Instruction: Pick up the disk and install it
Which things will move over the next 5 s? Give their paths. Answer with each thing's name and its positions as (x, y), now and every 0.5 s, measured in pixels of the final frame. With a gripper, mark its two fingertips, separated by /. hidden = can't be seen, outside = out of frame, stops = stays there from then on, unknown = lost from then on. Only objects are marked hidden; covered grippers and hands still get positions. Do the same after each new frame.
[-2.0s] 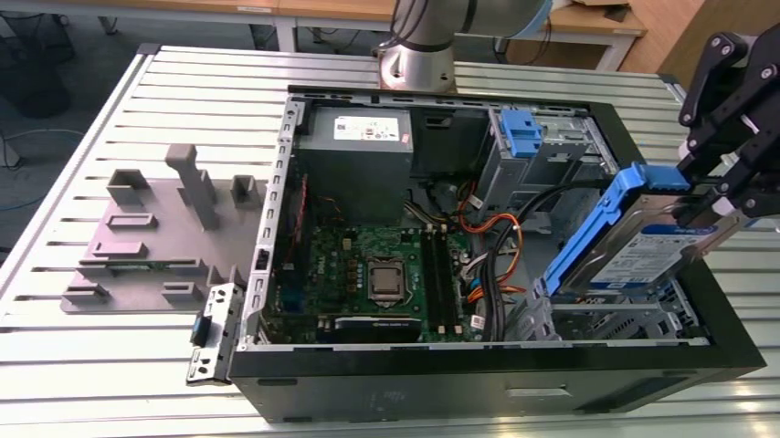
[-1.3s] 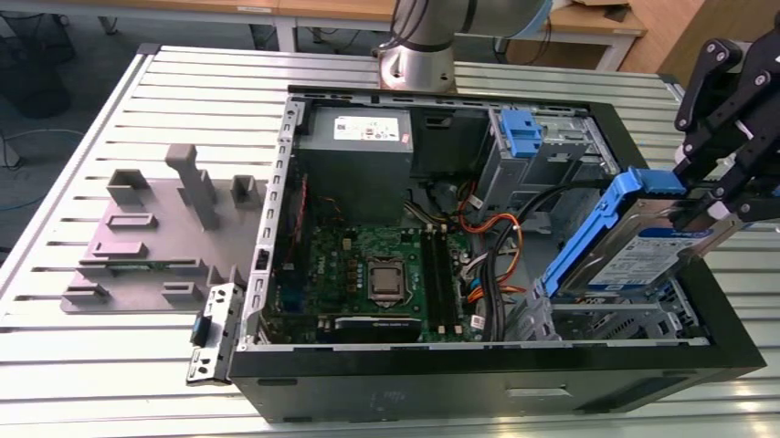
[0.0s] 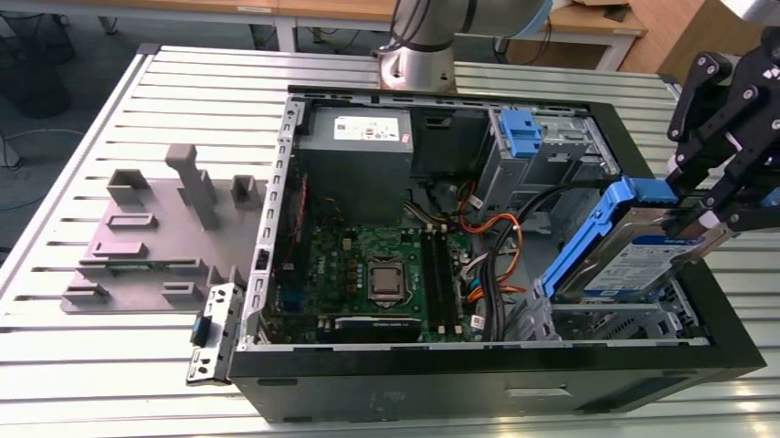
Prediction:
hard disk in blue caddy: (637, 247) (634, 252) (630, 256) (625, 261) (621, 266) (616, 271) (611, 276) (605, 282) (600, 286) (596, 290) (593, 294)
black robot gripper: (668, 234)/(657, 214) (662, 239)/(651, 219) (655, 245)/(645, 225) (648, 252)/(638, 232) (642, 259)/(632, 239) (635, 265)/(625, 246) (628, 271)/(618, 252) (622, 277)/(613, 257) (616, 281)/(607, 262) (611, 286)/(602, 267) (607, 291)/(598, 272)

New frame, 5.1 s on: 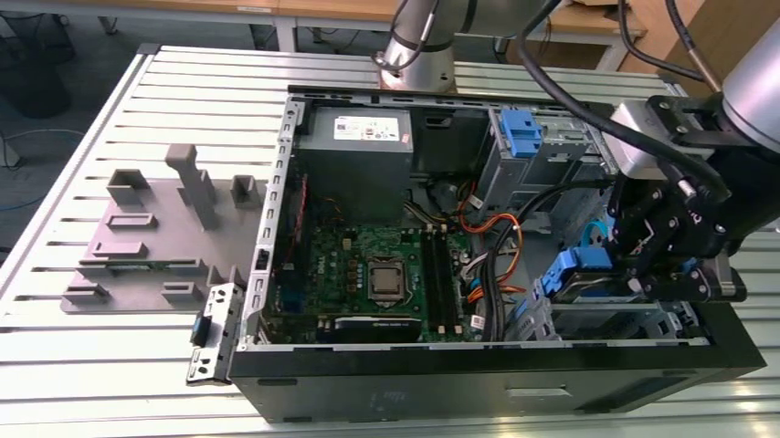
hard disk in blue caddy: (592, 294) (590, 297) (587, 299) (584, 303) (580, 306) (577, 309) stops

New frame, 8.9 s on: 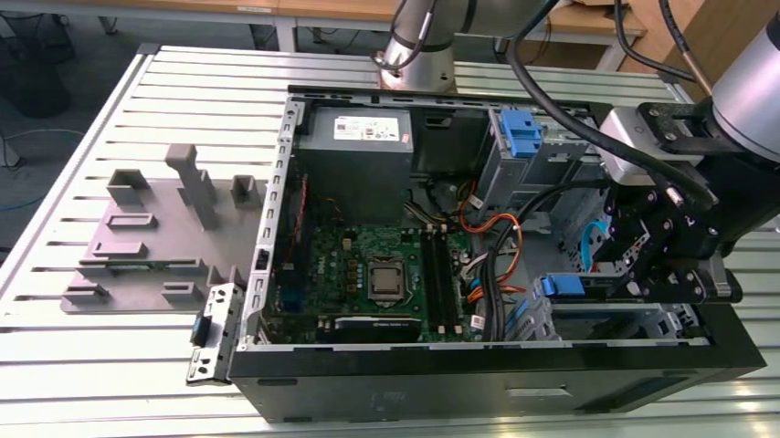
black robot gripper: (606, 294)/(597, 276) (610, 292)/(598, 268) (614, 290)/(599, 260) (618, 288)/(600, 253) (619, 287)/(601, 249) (619, 285)/(600, 248) (616, 277)/(598, 240) (613, 269)/(595, 233) (610, 263)/(593, 228) stops

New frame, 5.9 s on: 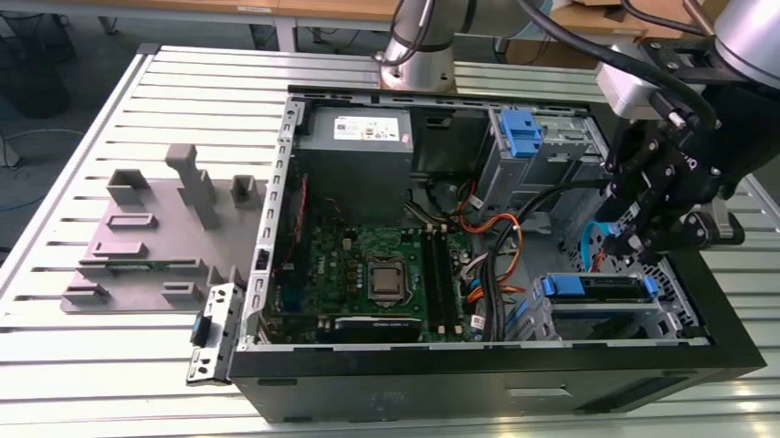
black robot gripper: (611, 254)/(594, 218) (611, 254)/(594, 218) (611, 256)/(594, 220) (613, 259)/(596, 224) (612, 262)/(595, 227) (611, 265)/(594, 230) (610, 268)/(593, 233) (609, 269)/(593, 236) (606, 265)/(596, 243) (603, 260)/(599, 250) (602, 259)/(600, 252)

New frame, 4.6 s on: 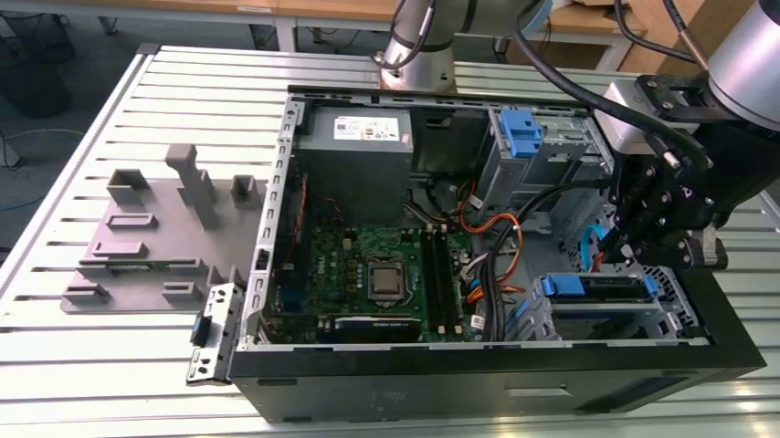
black robot gripper: (602, 259)/(600, 252) (602, 259)/(600, 252) (602, 261)/(600, 253) (602, 264)/(599, 257) (601, 268)/(599, 260) (601, 271)/(598, 264) (601, 273)/(599, 266) stops

